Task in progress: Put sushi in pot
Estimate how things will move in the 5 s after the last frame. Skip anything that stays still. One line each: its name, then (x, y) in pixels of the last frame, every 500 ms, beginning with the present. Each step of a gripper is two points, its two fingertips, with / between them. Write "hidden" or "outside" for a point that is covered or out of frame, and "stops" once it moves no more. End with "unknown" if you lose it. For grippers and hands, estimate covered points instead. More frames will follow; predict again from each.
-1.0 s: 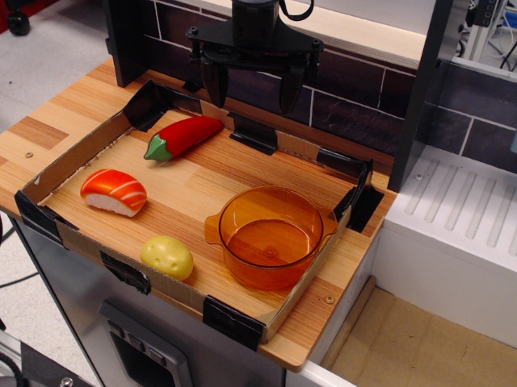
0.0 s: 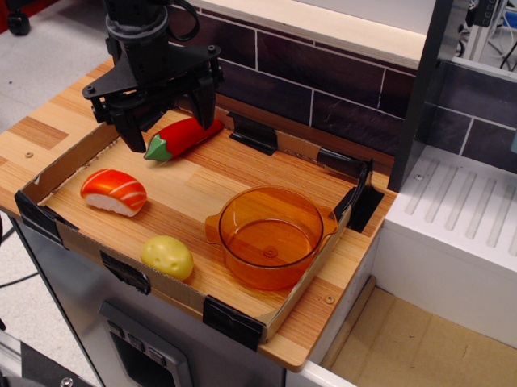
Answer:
salmon sushi: (114, 193) (114, 193) (114, 193) (114, 193) (112, 198) (134, 166) (205, 173) (271, 202) (268, 222) (264, 247) (264, 249)
black robot gripper: (140, 152)/(207, 128) (100, 172)/(152, 138) (77, 190)/(124, 152) (84, 212)/(128, 173) (95, 219)/(128, 191) (116, 189)/(147, 158) (185, 195)/(218, 164) (246, 221)/(286, 191) (244, 240)/(282, 210) (241, 235)/(292, 205) (240, 179)/(296, 145)

